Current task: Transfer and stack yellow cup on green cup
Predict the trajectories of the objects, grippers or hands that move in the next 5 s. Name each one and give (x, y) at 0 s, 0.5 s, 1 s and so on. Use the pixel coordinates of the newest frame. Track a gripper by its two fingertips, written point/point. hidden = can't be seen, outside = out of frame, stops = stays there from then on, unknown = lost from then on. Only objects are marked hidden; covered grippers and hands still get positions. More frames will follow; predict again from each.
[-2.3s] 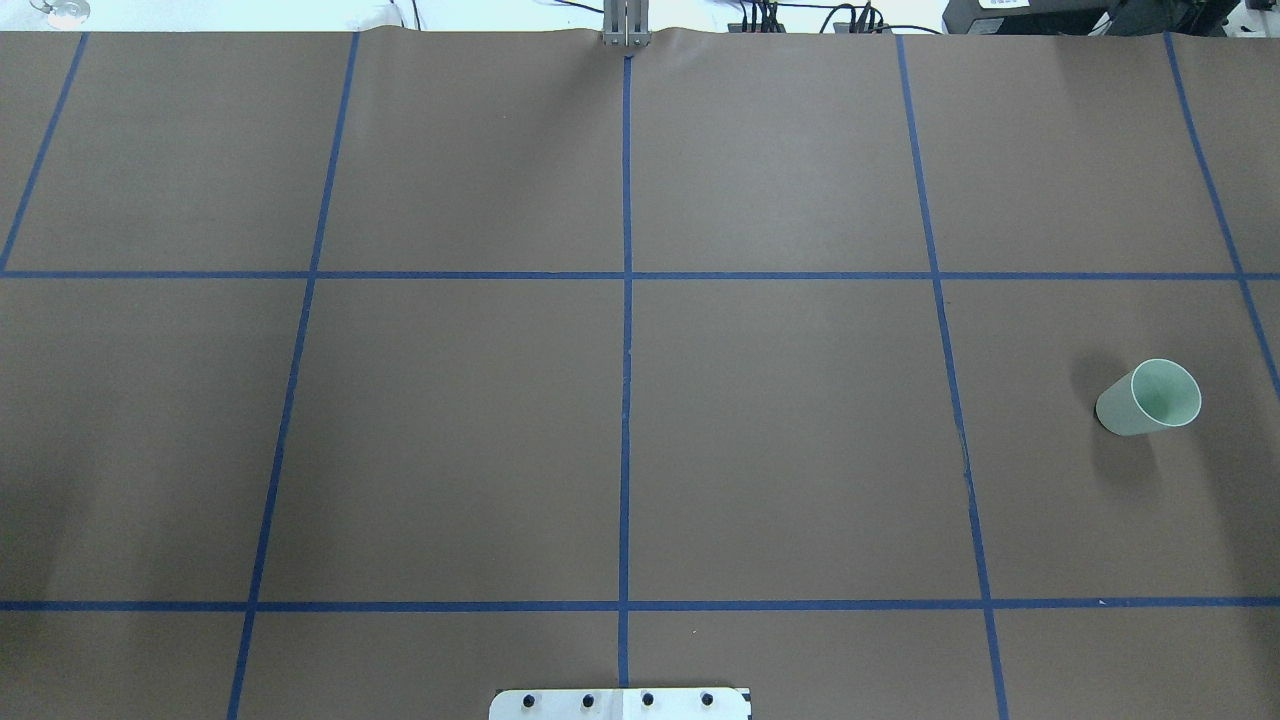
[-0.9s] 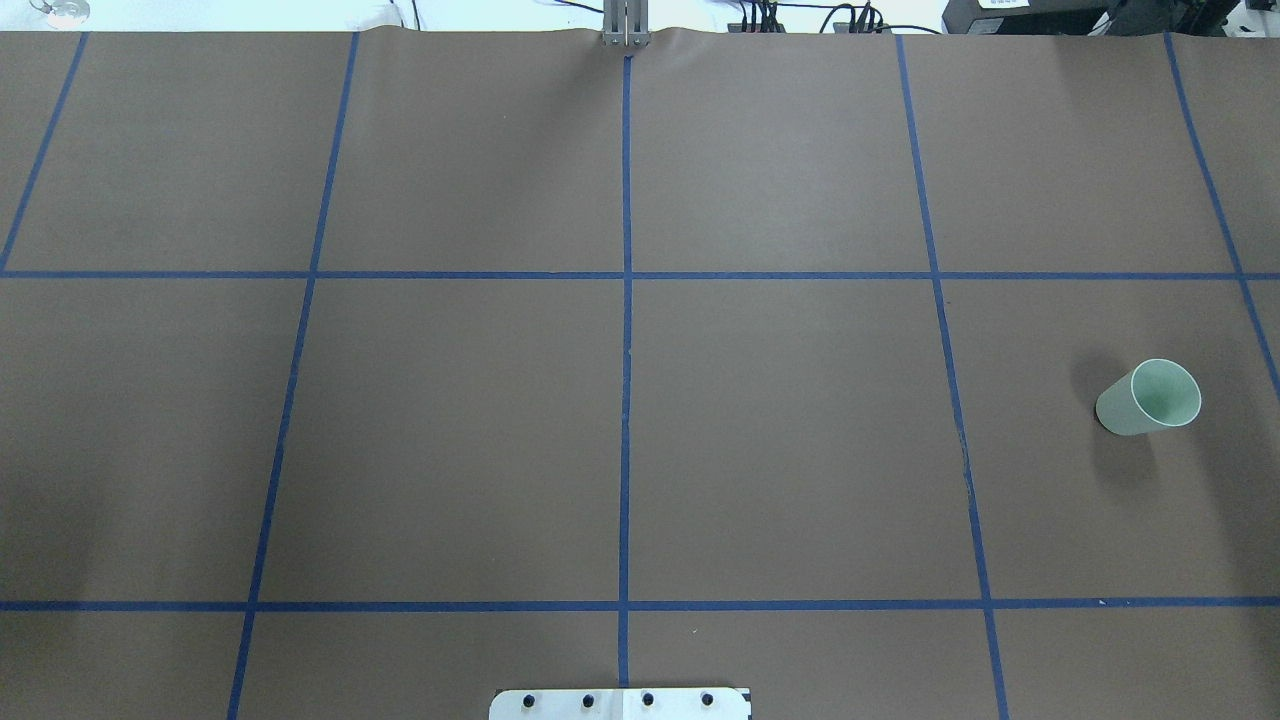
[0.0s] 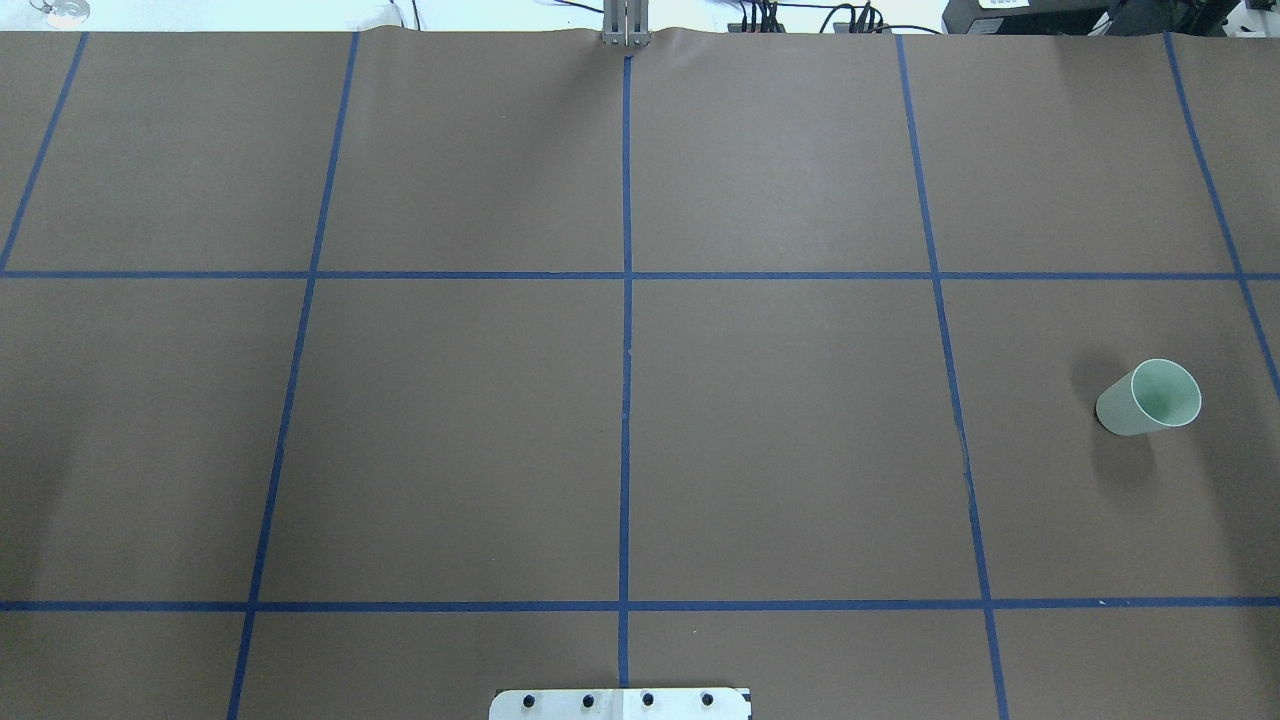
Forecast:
yellow cup: hidden hidden hidden hidden hidden (128, 73) (191, 117) (229, 155) (252, 163) (343, 185) (411, 208)
robot's left gripper: outside outside outside outside (10, 65)/(70, 84) (149, 55)/(195, 97) (213, 112)/(233, 165) (260, 142)/(261, 208) (278, 149)/(277, 214) (369, 153)/(371, 223) (464, 194)/(467, 267)
robot's right gripper: outside outside outside outside outside outside outside outside (1247, 112)/outside (1010, 44)/(1074, 74) (855, 31)/(928, 71)

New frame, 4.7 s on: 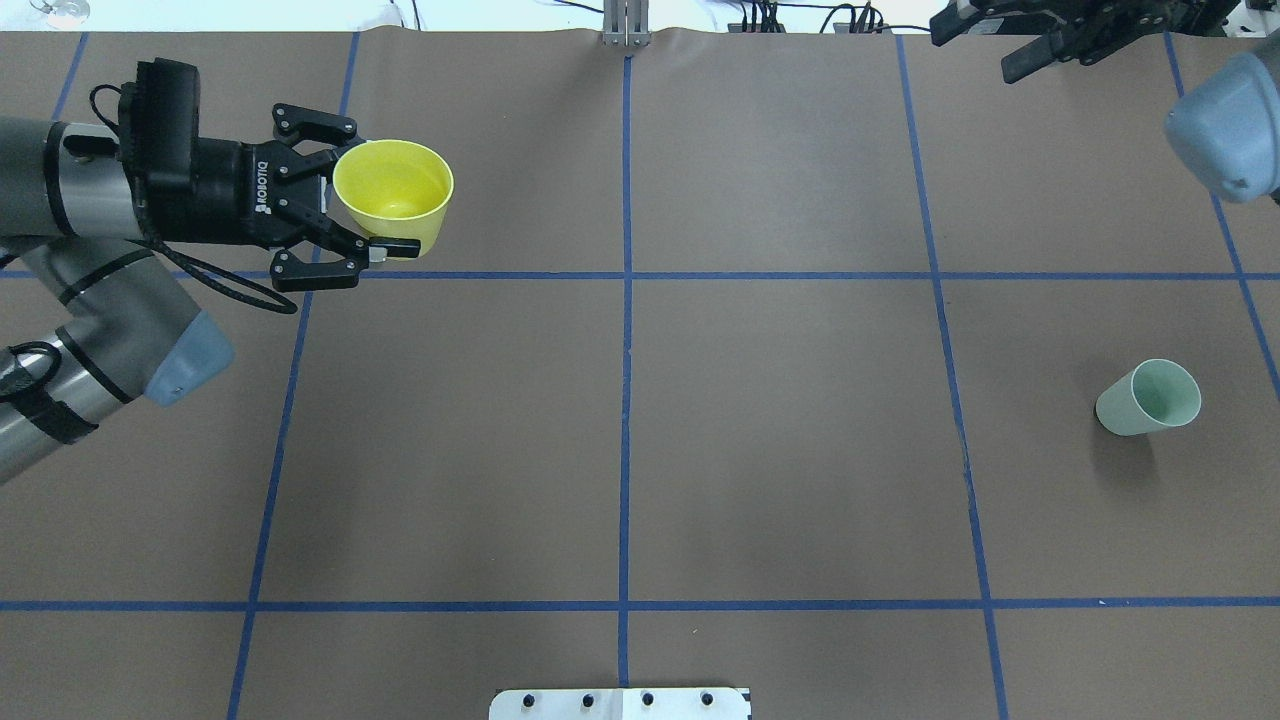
yellow cup: (394, 198) (423, 215) (453, 232) (478, 246) (479, 243) (480, 243) (479, 244) (477, 245) stops
robot's left gripper: (421, 174)/(423, 246) (490, 212)/(495, 285) (501, 223)/(508, 293) (501, 224)/(509, 292) (501, 223)/(509, 290) (500, 218)/(509, 284) (500, 218)/(510, 285) stops
robot's right gripper: (937, 37)/(1004, 71) (791, 31)/(871, 75) (648, 91)/(740, 123) (589, 135)/(689, 149) (543, 185)/(646, 188) (495, 221)/(599, 219) (497, 233)/(597, 232) (501, 241)/(596, 240) (495, 260)/(577, 256) (499, 260)/(553, 258) (500, 259)/(553, 257)

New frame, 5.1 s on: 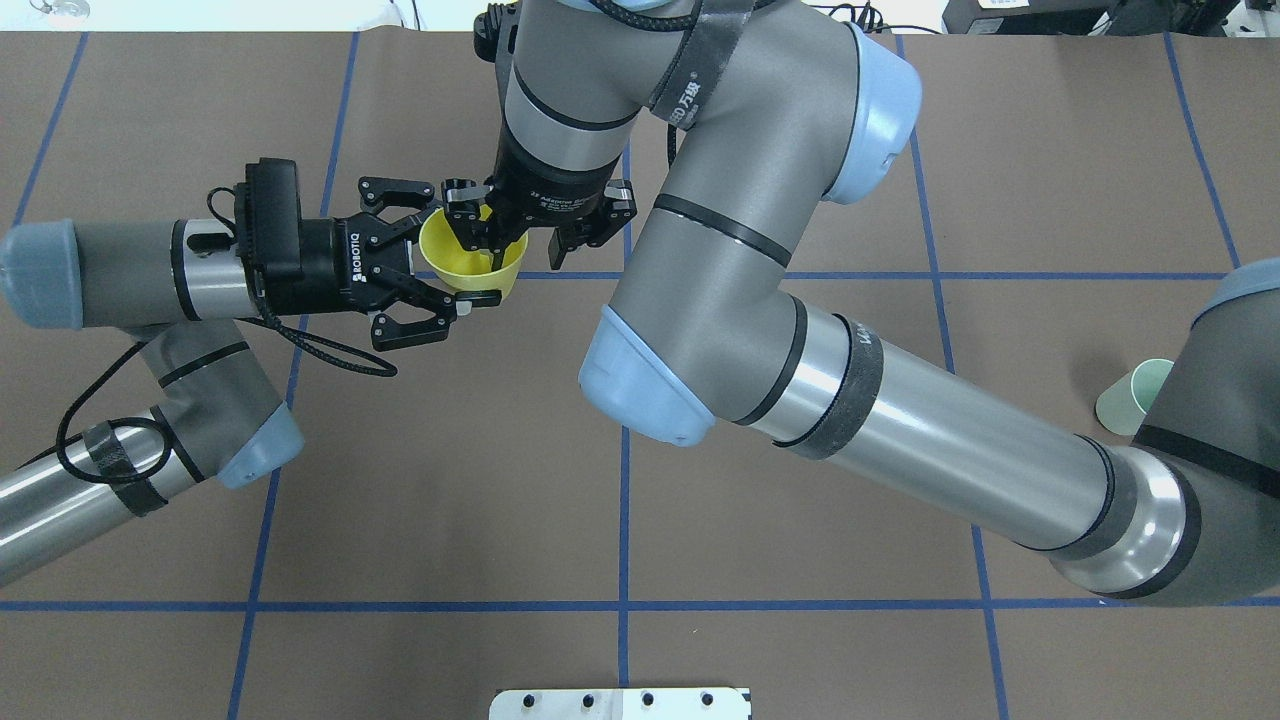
yellow cup: (474, 254) (473, 257) (470, 260) (500, 251) (551, 222) (654, 143) (774, 104) (863, 103) (940, 112) (1038, 144) (1141, 249)
robot's left gripper: (496, 227)/(505, 295) (496, 230)/(504, 299) (496, 232)/(504, 301) (488, 222)/(498, 314) (487, 221)/(497, 314) (482, 217)/(496, 305) (428, 175)/(458, 251) (296, 158)/(345, 223) (61, 181)/(133, 229) outside outside
robot's right gripper: (499, 260)/(553, 258) (495, 264)/(548, 262) (512, 264)/(528, 264) (533, 254)/(538, 254) (583, 232)/(587, 232) (688, 150)/(692, 151) (809, 111)/(812, 111) (899, 109)/(903, 109) (978, 115)/(982, 116) (1076, 140)/(1080, 140) (1177, 238)/(1180, 237)

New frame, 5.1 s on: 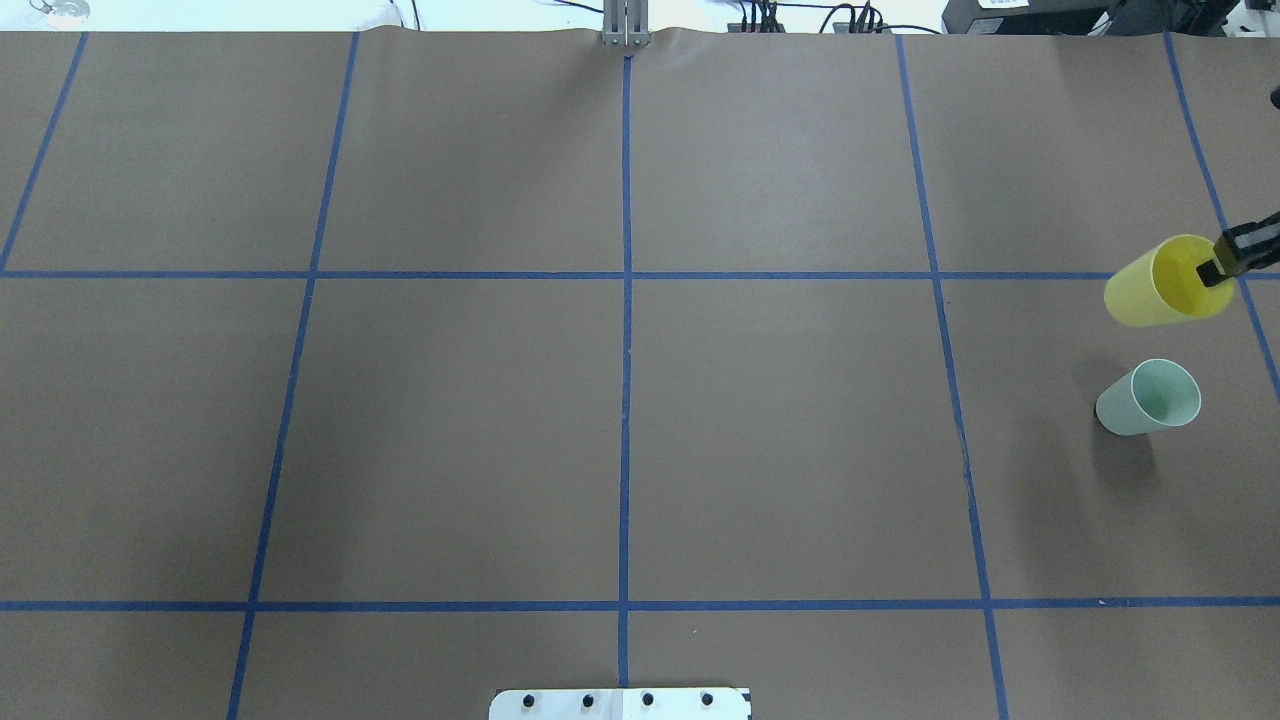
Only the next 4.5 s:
yellow cup: (1170, 282) (1203, 352) (1212, 366) (1212, 371) (1170, 388) stops
robot's right gripper: (1206, 276)/(1209, 275) (1246, 357)/(1249, 357) (1249, 365)/(1252, 365) (1254, 366)/(1257, 366) (1251, 365)/(1258, 364) (1245, 361)/(1256, 360) (1236, 331)/outside outside outside outside

